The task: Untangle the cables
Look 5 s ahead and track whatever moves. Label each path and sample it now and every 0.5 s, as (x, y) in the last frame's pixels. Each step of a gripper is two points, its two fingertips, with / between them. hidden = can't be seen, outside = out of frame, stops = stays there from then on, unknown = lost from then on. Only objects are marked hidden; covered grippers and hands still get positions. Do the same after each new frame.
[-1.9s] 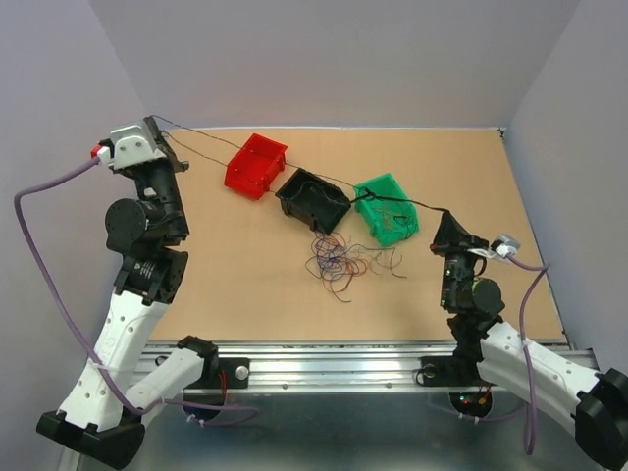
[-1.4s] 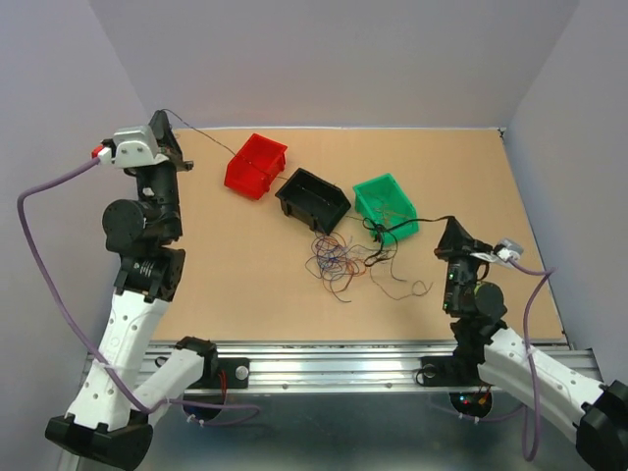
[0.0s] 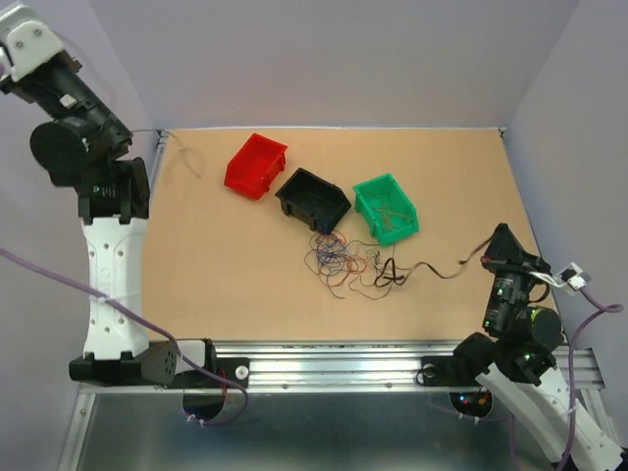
thin dark wire: (137, 123) (160, 128) (224, 99) (285, 134) (298, 108) (301, 92) (290, 72) (282, 46) (301, 78) (327, 123) (311, 132)
flat black ribbon cable: (417, 270) (424, 267) (404, 266) (401, 272) stops
robot's left gripper: outside (120, 41)/(120, 41) (198, 35)/(198, 35) (277, 55)/(277, 55) (284, 26)/(284, 26) (293, 20)/(293, 20) outside outside outside (315, 58)/(315, 58) (298, 89)/(298, 89)
robot's right gripper: (501, 222)/(501, 222) (459, 220)/(459, 220) (412, 221)/(413, 221) (386, 217)/(412, 215) (391, 211)/(418, 209) stops

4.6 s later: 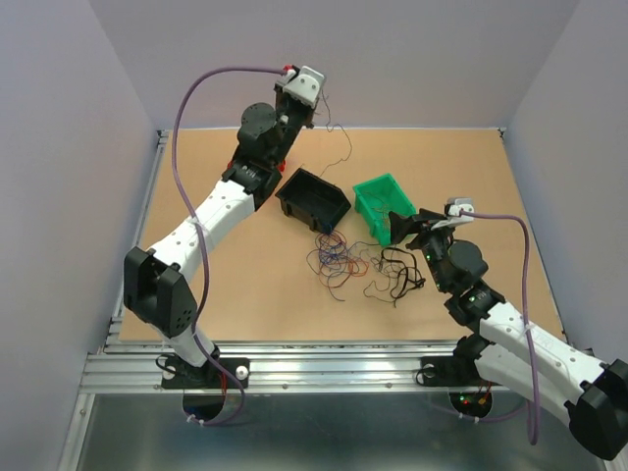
thin dark wire: (332, 132) (306, 126) (298, 88) (298, 91) (298, 93) (300, 99) (304, 112) (308, 130) (311, 149) (315, 169) (317, 183)
robot's left gripper: (315, 79)/(315, 79) (290, 76)/(290, 76) (279, 29)/(279, 29) (286, 36)/(286, 36) (282, 38)/(282, 38) (284, 45)/(284, 45) (292, 65)/(292, 65) (291, 92)/(291, 92) (311, 131)/(311, 131) (313, 150)/(313, 150) (310, 163)/(310, 163)
robot's right gripper: (393, 210)/(421, 208) (391, 211)/(419, 209) (338, 209)/(365, 192) (283, 176)/(302, 155) (292, 154)/(292, 154) (302, 138)/(302, 138) (306, 145)/(306, 145) (313, 169)/(313, 169) (307, 184)/(307, 184) (309, 193)/(310, 191) (309, 197)/(318, 186)

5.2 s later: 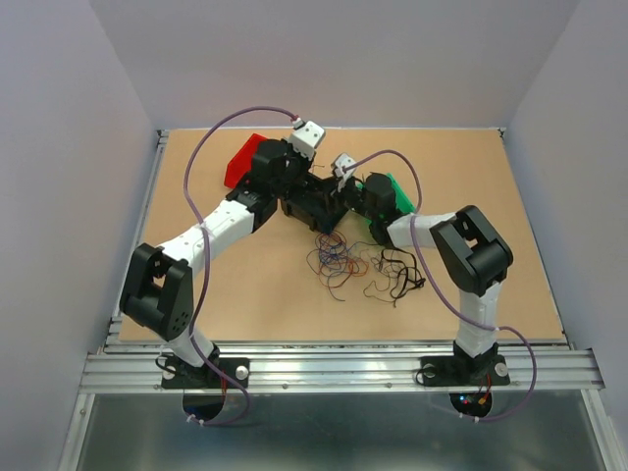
thin dark wire: (317, 186) (316, 194) (316, 194) (316, 194) (317, 194) (318, 194) (318, 194) (316, 196) (314, 198) stops
robot's left gripper: (310, 156)/(310, 156) (310, 166)/(310, 166) (314, 169)/(314, 169) (316, 173)/(316, 173) (317, 172)/(317, 172) (317, 174)/(317, 174) (316, 173)/(316, 173) (321, 146)/(321, 146) (311, 162)/(311, 162) (311, 167)/(311, 167) (313, 168)/(313, 168)
robot's right gripper: (310, 194)/(321, 181) (334, 174)/(347, 164) (321, 159)/(333, 153) (316, 164)/(327, 161) (308, 171)/(313, 170) (312, 169)/(312, 169) (315, 169)/(315, 169) (317, 183)/(317, 183) (318, 190)/(319, 190) (319, 196)/(327, 192) (310, 190)/(320, 183)

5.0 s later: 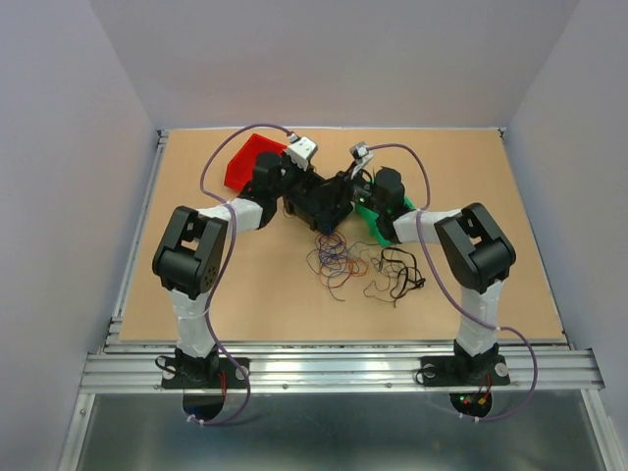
thin dark wire: (312, 200) (314, 198) (316, 198) (320, 199) (322, 191) (319, 184) (319, 185) (327, 198) (329, 204) stops
robot's left gripper: (313, 168)/(313, 168) (315, 164)/(315, 164) (314, 165)/(314, 165) (314, 166)/(314, 166) (312, 164)/(312, 164) (311, 164)/(311, 164) (310, 164)/(310, 164) (313, 171)/(313, 171) (306, 171)/(319, 181) (289, 156)/(310, 168) (281, 151)/(302, 160)
robot's right gripper: (310, 190)/(320, 183) (304, 188)/(312, 184) (304, 183)/(309, 181) (309, 178)/(309, 178) (326, 161)/(326, 161) (324, 152)/(324, 152) (323, 153)/(323, 153) (323, 180)/(323, 180) (315, 196)/(315, 196) (311, 184)/(311, 184) (304, 188)/(304, 187)

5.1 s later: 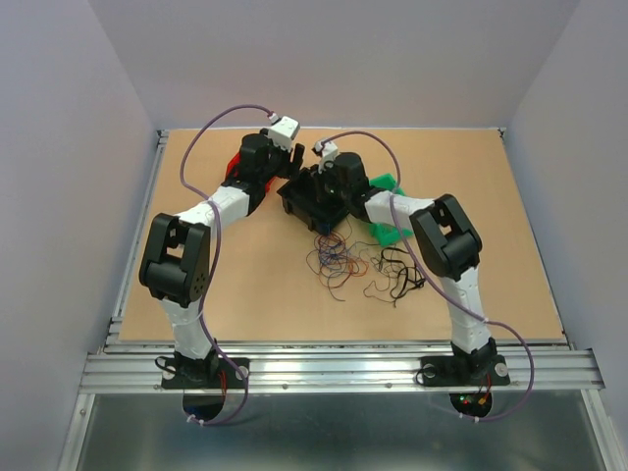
robot's left gripper: (281, 151)/(302, 160) (282, 151)/(302, 161) (291, 156)/(305, 164) (299, 167)/(305, 172) (309, 179)/(309, 179) (310, 182)/(310, 182) (310, 181)/(310, 181) (301, 166)/(301, 166) (300, 165)/(300, 165) (298, 166)/(298, 166) (309, 169)/(309, 169)
robot's right gripper: (304, 187)/(305, 186) (302, 182)/(312, 176) (331, 191)/(346, 186) (345, 210)/(353, 208) (338, 201)/(338, 201) (322, 181)/(322, 181) (318, 191)/(318, 191) (316, 206)/(316, 206) (315, 203)/(319, 202) (320, 181)/(333, 177) (384, 233)/(408, 231)

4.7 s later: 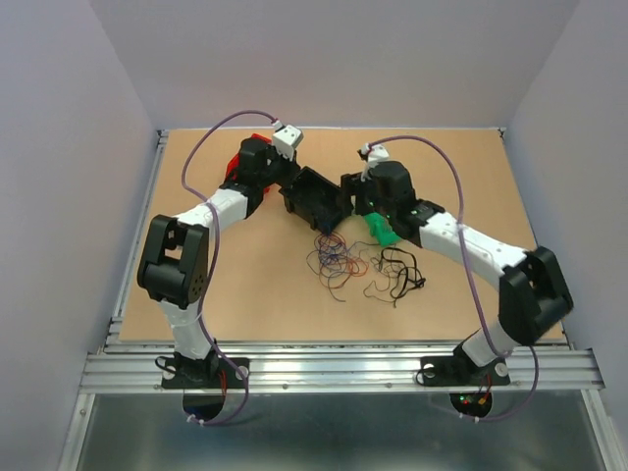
flat black ribbon cable: (402, 272) (403, 272) (404, 272) (405, 270) (422, 244) (431, 228) (425, 221) (425, 218) (427, 216) (467, 194) (543, 152)
tangle of coloured wires: (345, 263) (345, 263) (345, 263) (345, 263) (348, 263) (358, 269) (363, 271) stops
robot's left gripper: (300, 168)/(300, 168) (310, 170)/(310, 170) (312, 171)/(312, 171) (312, 171)/(312, 171) (318, 175)/(318, 175) (354, 228)/(356, 238) (376, 247)/(378, 269) (395, 248)/(400, 269) (395, 259)/(395, 259) (393, 266)/(393, 266) (397, 279)/(397, 279)
robot's right gripper: (339, 199)/(361, 193) (396, 246)/(420, 247) (407, 265)/(428, 266) (413, 262)/(413, 262) (439, 232)/(439, 232) (447, 215)/(447, 215) (431, 206)/(431, 206) (433, 204)/(433, 204) (435, 204)/(435, 204) (470, 171)/(470, 171) (592, 93)/(592, 93)

